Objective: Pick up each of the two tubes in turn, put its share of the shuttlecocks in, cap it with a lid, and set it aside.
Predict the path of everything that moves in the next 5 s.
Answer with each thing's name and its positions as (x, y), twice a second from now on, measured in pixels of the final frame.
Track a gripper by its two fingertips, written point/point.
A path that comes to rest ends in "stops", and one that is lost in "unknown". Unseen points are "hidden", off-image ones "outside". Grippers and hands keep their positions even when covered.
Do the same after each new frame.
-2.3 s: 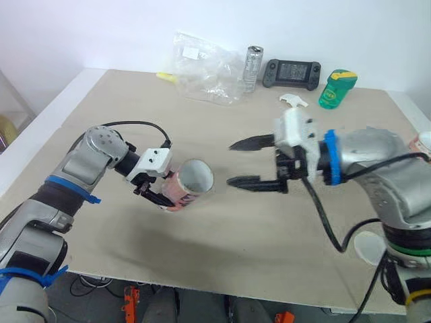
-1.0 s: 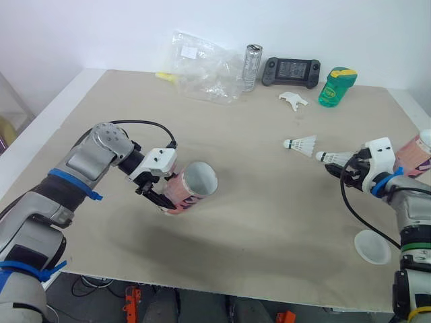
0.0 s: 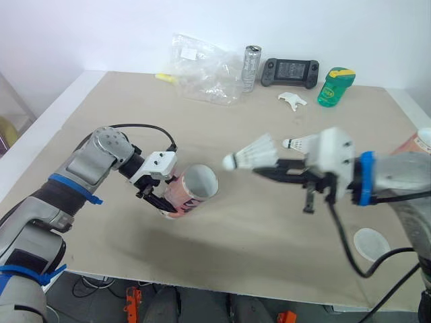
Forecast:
white shuttlecock: (252, 155) (197, 179) (191, 186) (188, 189) (188, 189) (188, 189) hidden hidden hidden hidden hidden
white shuttlecock: (300, 144) (300, 144) (300, 144) (300, 144) (299, 145) (271, 140) (228, 162) (199, 180) (197, 181) hidden (193, 178)
right gripper: (252, 170)/(259, 164) (208, 193)/(206, 176) (276, 164)/(289, 148) (297, 156)/(317, 145) (290, 149)/(299, 145) (266, 149)/(272, 145) (225, 176)/(224, 157) (201, 188)/(198, 167) (197, 181)/(196, 174) (192, 178)/(191, 173) (215, 147)/(213, 142)

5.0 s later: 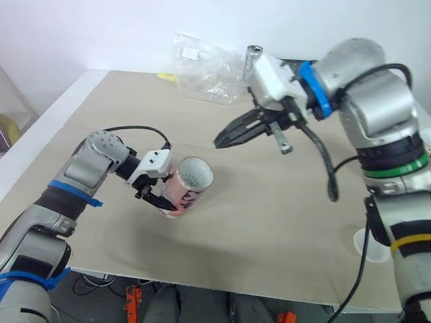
pink shuttlecock tube: (187, 188) (222, 177) (229, 184) (236, 191) stops
white shuttlecock: (193, 178) (224, 164) (231, 172) (237, 179) (237, 181) stops
round white plastic lid: (372, 246) (372, 246) (369, 242) (366, 239) (326, 214) (277, 184) (245, 164) (240, 161) (234, 157) (235, 160) (237, 165)
left gripper: (178, 209)/(184, 181) (220, 203)/(220, 178) (228, 209)/(227, 184) (236, 214)/(234, 191) (236, 215)/(234, 191) (234, 215)/(233, 191) stops
right gripper: (215, 147)/(213, 142) (325, 193)/(322, 160) (342, 212)/(339, 182) (359, 231)/(357, 205) (321, 208)/(319, 190) (269, 175)/(268, 165) (236, 153)/(235, 148) (231, 148)/(229, 143) (226, 142)/(224, 138) (226, 145)/(224, 141) (228, 150)/(226, 145)

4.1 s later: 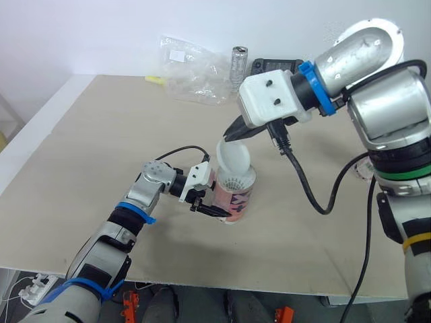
round white plastic lid: (233, 157) (235, 161) (237, 166) (239, 170) (241, 174) (244, 179) (242, 180) (243, 179) (243, 179) (238, 178) (236, 178)
right gripper: (225, 141)/(223, 137) (227, 146)/(224, 142) (229, 151)/(226, 146) (230, 156)/(228, 151) (232, 160)/(230, 156) (235, 166)/(232, 161) (232, 168)/(230, 163) (235, 167)/(232, 162) (239, 174)/(232, 163) (231, 172)/(215, 133) (230, 184)/(227, 180)

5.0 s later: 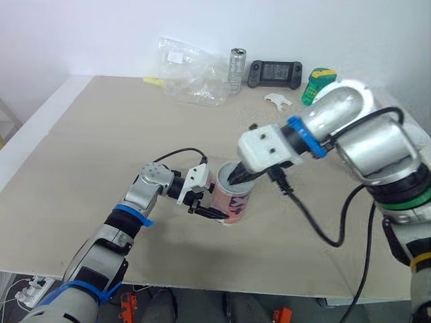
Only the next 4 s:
pink shuttlecock tube: (233, 192) (233, 192) (233, 192) (233, 192) (234, 192) (238, 189) (293, 157) (338, 153) (345, 157)
round white plastic lid: (236, 178) (236, 178) (236, 177) (236, 176) (237, 176) (241, 171) (302, 136) (351, 130) (363, 136)
left gripper: (230, 217)/(230, 192) (220, 218)/(221, 191) (210, 218)/(212, 191) (201, 217)/(202, 188) (190, 213)/(190, 181) (188, 210)/(187, 176) (206, 192)/(203, 160) (218, 181)/(215, 150) (212, 178)/(208, 149)
right gripper: (230, 184)/(227, 180) (244, 194)/(246, 179) (258, 204)/(264, 179) (263, 212)/(274, 180) (235, 213)/(248, 185) (222, 208)/(235, 184) (271, 171)/(293, 154) (314, 162)/(339, 150) (317, 183)/(343, 176)

